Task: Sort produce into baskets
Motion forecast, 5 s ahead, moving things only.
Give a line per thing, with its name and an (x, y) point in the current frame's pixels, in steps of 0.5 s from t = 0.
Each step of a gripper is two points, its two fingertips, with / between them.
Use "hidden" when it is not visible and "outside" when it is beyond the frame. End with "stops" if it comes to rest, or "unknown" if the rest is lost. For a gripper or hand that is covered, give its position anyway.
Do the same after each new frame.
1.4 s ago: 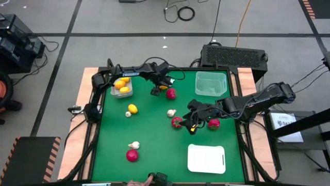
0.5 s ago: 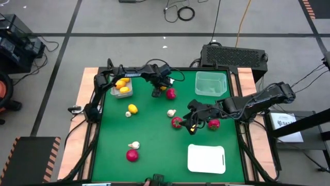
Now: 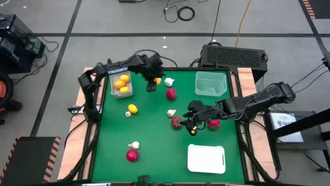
orange-yellow fruit: (157, 81) (144, 81) (132, 81) (125, 81) (126, 83) stops
robot's left gripper: (154, 79)/(155, 85) (127, 76)/(131, 81) (118, 81)/(123, 84) (120, 79)/(126, 81) (119, 80)/(127, 84) (128, 81)/(134, 87) (138, 101)/(135, 112) (135, 102)/(133, 112) (134, 102)/(133, 112) stops
robot's right gripper: (180, 123)/(183, 116) (179, 118)/(182, 112) (177, 114)/(180, 108) stops

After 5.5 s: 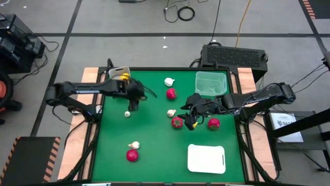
yellow lemon: hidden (121, 73) (120, 73) (118, 77) (117, 79) hidden hidden (117, 79) stops
robot's left gripper: (138, 92)/(139, 99) (117, 74)/(123, 76) (113, 73)/(120, 75) (112, 73)/(121, 76) (121, 75)/(129, 78) (146, 82)/(151, 89) (148, 86)/(151, 95) (144, 89)/(147, 99) (145, 93)/(147, 102) (146, 92)/(148, 101) (146, 90)/(149, 99)
robot's right gripper: (178, 116)/(180, 109) (177, 114)/(180, 108) (177, 114)/(180, 108) (177, 114)/(180, 108) (177, 114)/(180, 108) (177, 115)/(180, 109) (174, 124)/(176, 111) (172, 127)/(175, 114) (173, 129)/(177, 116) (174, 128)/(177, 119) (185, 107)/(189, 98)

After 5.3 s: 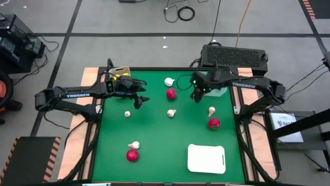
red pomegranate: (203, 89) (205, 83) (207, 78) (207, 81) (208, 85) (209, 88) hidden (213, 88) stops
robot's left gripper: (146, 90)/(149, 99) (146, 92)/(150, 98) (146, 95)/(151, 101) (147, 96)/(151, 103) (147, 96)/(151, 103) (147, 94)/(151, 102) (151, 97)/(153, 106) (155, 100)/(156, 109) (155, 100)/(156, 109) (156, 96)/(158, 103) (156, 94)/(159, 101)
robot's right gripper: (196, 94)/(202, 87) (202, 81)/(210, 76) (200, 80)/(208, 76) (200, 81)/(209, 77) (201, 82)/(212, 78) (199, 86)/(210, 80) (197, 110)/(210, 104) (203, 122)/(217, 119) (208, 124)/(221, 123) (208, 124)/(221, 122) (204, 125)/(214, 122)

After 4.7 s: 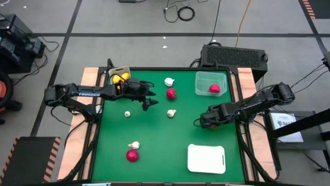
red pomegranate: (214, 124) (208, 116) (209, 80) (211, 79) (214, 79) (216, 80) (218, 81) (218, 81) hidden (218, 81) (218, 81)
robot's left gripper: (156, 95)/(159, 102) (156, 94)/(159, 101) (155, 94)/(159, 101) (155, 93)/(159, 100) (155, 93)/(159, 99) (155, 92)/(159, 99) (152, 96)/(156, 104) (139, 126)/(139, 136) (132, 149)/(131, 161) stops
robot's right gripper: (208, 125)/(219, 123) (201, 117)/(211, 114) (205, 87)/(214, 82) (205, 83)/(214, 79) (210, 81)/(219, 76) (210, 82)/(220, 76) (198, 78)/(209, 72) (179, 95)/(185, 86) (173, 102)/(179, 91) stops

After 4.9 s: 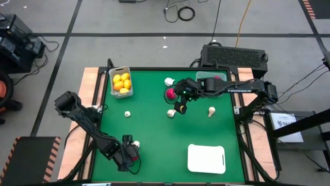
red pomegranate: (133, 156) (138, 144) (143, 132) (164, 106) (191, 90) (204, 83) (203, 82) (203, 85) (204, 86) hidden hidden
robot's left gripper: (134, 149)/(132, 161) (133, 150)/(131, 160) (142, 127)/(143, 138) (159, 98)/(162, 108) (190, 85)/(192, 94) (202, 76)/(206, 83) (201, 76)/(205, 83) (199, 74)/(204, 83) (179, 70)/(182, 81) (146, 65)/(151, 77) (127, 94)/(131, 103)
robot's right gripper: (174, 104)/(179, 92) (174, 104)/(179, 92) (175, 104)/(183, 94) (187, 98)/(197, 89) (204, 91)/(217, 87) (209, 92)/(222, 88) (209, 92)/(222, 88) (208, 92)/(221, 88) (202, 94)/(214, 88) (174, 98)/(184, 90) (169, 95)/(178, 88)

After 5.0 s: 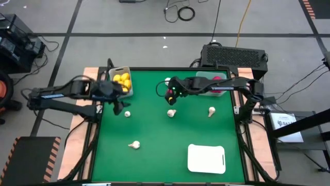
red pomegranate: (171, 94) (171, 94) (171, 94) (171, 93) (173, 91) (186, 83) (198, 76) (201, 78) (204, 80) (207, 81) hidden
robot's left gripper: (127, 94)/(131, 103) (124, 115)/(127, 124) (119, 116)/(123, 125) (119, 116)/(123, 126) (119, 116)/(123, 126) (119, 116)/(123, 126) (120, 115)/(123, 124) (122, 110)/(125, 121) (125, 111)/(128, 121) (139, 112)/(141, 121) (141, 110)/(142, 120)
robot's right gripper: (169, 95)/(178, 88) (167, 96)/(175, 89) (169, 97)/(176, 89) (170, 98)/(178, 90) (172, 95)/(178, 89) (182, 87)/(188, 82) (199, 78)/(206, 73) (203, 81)/(210, 77) (204, 80)/(212, 77) (202, 84)/(212, 79) (195, 85)/(204, 80)

